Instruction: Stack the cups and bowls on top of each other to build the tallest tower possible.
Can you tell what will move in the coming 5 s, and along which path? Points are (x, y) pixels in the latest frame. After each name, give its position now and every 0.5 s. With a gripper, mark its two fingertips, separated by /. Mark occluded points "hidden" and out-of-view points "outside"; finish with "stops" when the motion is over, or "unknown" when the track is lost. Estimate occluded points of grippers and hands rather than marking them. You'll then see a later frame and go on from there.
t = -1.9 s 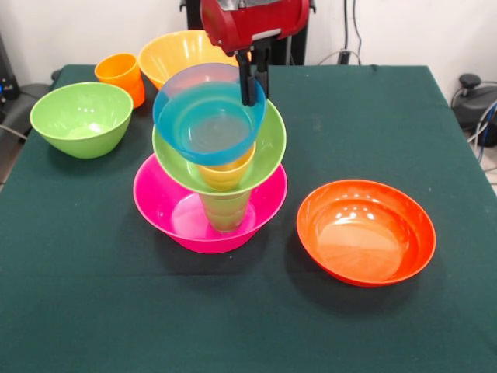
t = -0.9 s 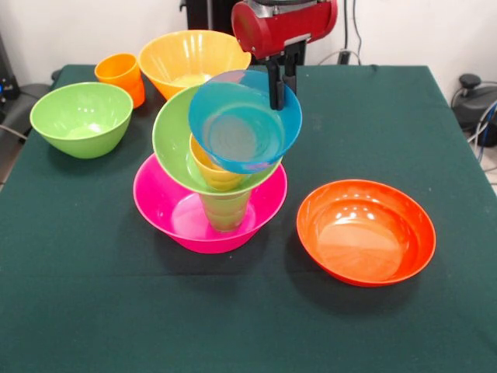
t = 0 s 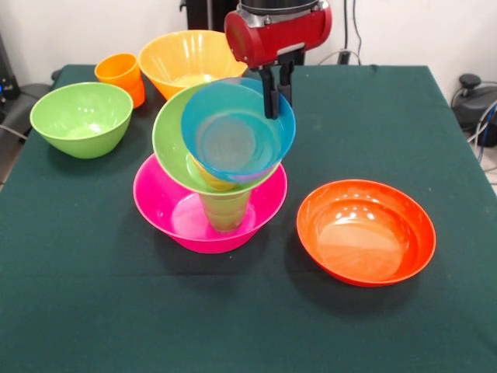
translucent blue bowl: (238, 131) (229, 109) (229, 107) (233, 114) (234, 116) (233, 116) (226, 116) (217, 123) (217, 129) stops
gripper: (282, 113)/(282, 113) (282, 98)/(282, 98) (283, 95)/(283, 95) (286, 103)/(286, 103) (286, 103)/(286, 103) (286, 103)/(286, 103) (279, 104)/(279, 104) (268, 112)/(268, 112) stops

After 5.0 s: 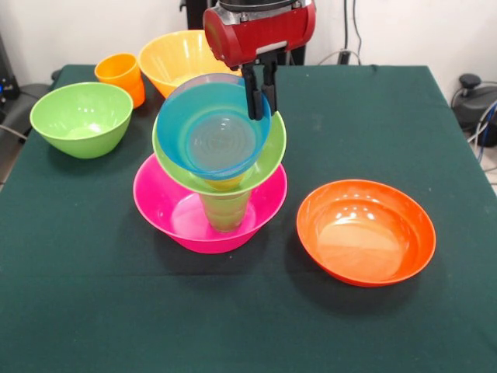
translucent blue bowl: (214, 127) (213, 126) (209, 124) (199, 117) (198, 115) (202, 114) (207, 111) (215, 112) (220, 114) (222, 118) (248, 135)
gripper: (267, 115)/(267, 115) (267, 115)/(267, 115) (263, 113)/(263, 113) (252, 106)/(252, 106) (252, 105)/(252, 105) (254, 103)/(254, 103) (260, 100)/(260, 100) (270, 100)/(270, 100) (271, 102)/(271, 102) (270, 102)/(270, 102) (286, 97)/(255, 107)

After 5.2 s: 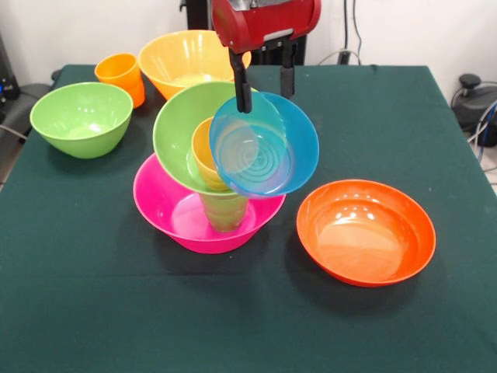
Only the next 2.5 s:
translucent blue bowl: (264, 145) (264, 145) (264, 145) (265, 145) (271, 146) (278, 146)
gripper: (285, 97)/(255, 107) (285, 97)/(254, 107) (285, 97)/(254, 108) (286, 97)/(255, 107) (292, 97)/(261, 108) (300, 97)/(271, 108)

